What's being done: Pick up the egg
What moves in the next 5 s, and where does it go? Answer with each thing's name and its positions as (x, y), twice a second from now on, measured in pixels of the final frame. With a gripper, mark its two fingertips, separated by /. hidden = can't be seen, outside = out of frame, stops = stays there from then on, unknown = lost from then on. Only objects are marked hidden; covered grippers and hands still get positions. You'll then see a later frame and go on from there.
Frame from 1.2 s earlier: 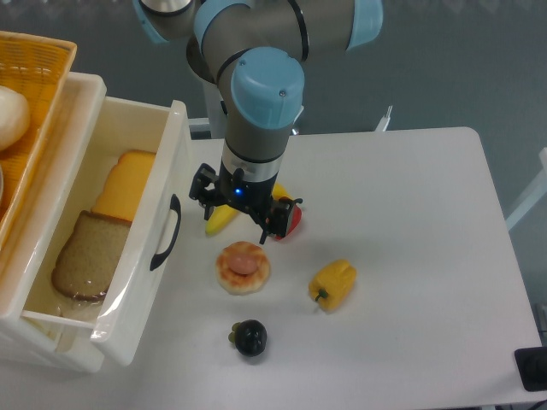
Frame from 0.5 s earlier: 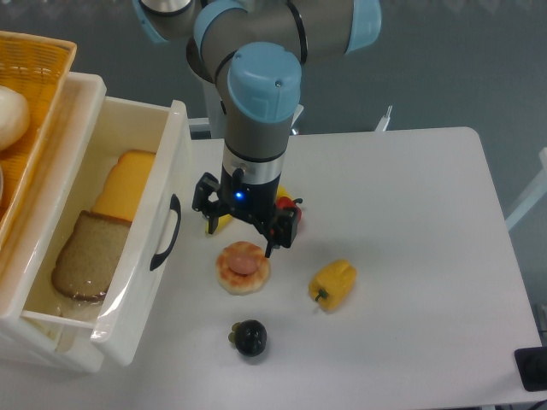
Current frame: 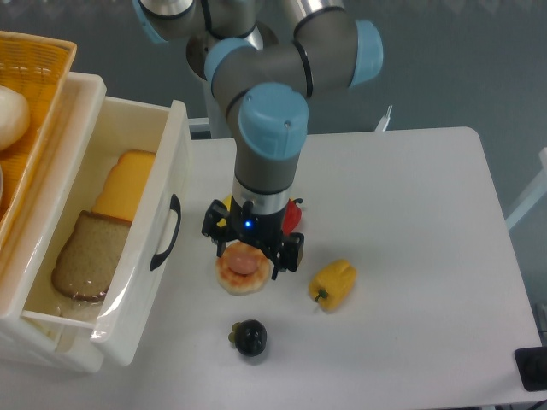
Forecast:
brown egg: (244, 263) (244, 263) (244, 263) (244, 263) (244, 263) (244, 263) (244, 263) (243, 263) (243, 262) (247, 261) (256, 254)
gripper: (273, 274)/(222, 253) (280, 287)/(233, 266) (286, 281)/(250, 250) (271, 283)/(250, 244) (257, 293)/(244, 251) (245, 289)/(235, 247) (246, 285)/(239, 243) (246, 276)/(241, 241) (243, 270)/(239, 250) (246, 265)/(245, 259) (254, 259)/(252, 252)

